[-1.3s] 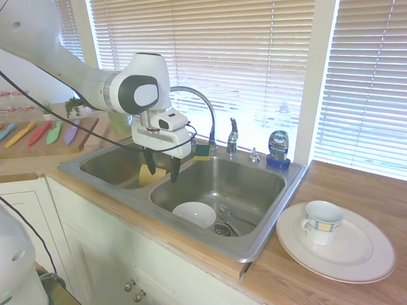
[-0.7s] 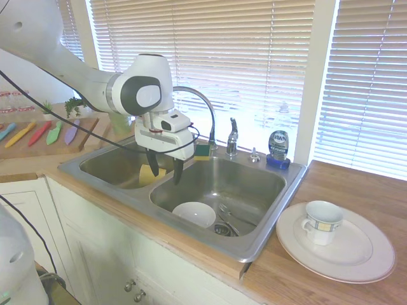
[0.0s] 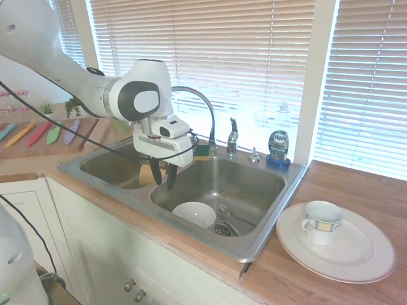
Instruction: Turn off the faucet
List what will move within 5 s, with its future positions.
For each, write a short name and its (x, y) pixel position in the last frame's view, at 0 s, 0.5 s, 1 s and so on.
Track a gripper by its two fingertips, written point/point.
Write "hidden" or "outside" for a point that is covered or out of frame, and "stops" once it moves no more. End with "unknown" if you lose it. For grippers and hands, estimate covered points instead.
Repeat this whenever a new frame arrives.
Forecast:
chrome faucet handle: (234, 126) (234, 126) (234, 126) (234, 126) (234, 126) (234, 126) (234, 126) (228, 133) hidden hidden hidden
gripper: (173, 187)/(159, 181) (172, 178)/(167, 176) (199, 153)/(199, 153) (221, 127)/(221, 127) (232, 115)/(232, 115) (233, 116)/(233, 116) (234, 120)/(234, 120) (233, 129)/(233, 129) (234, 139)/(234, 139) (219, 153)/(219, 153) (197, 168)/(197, 168)

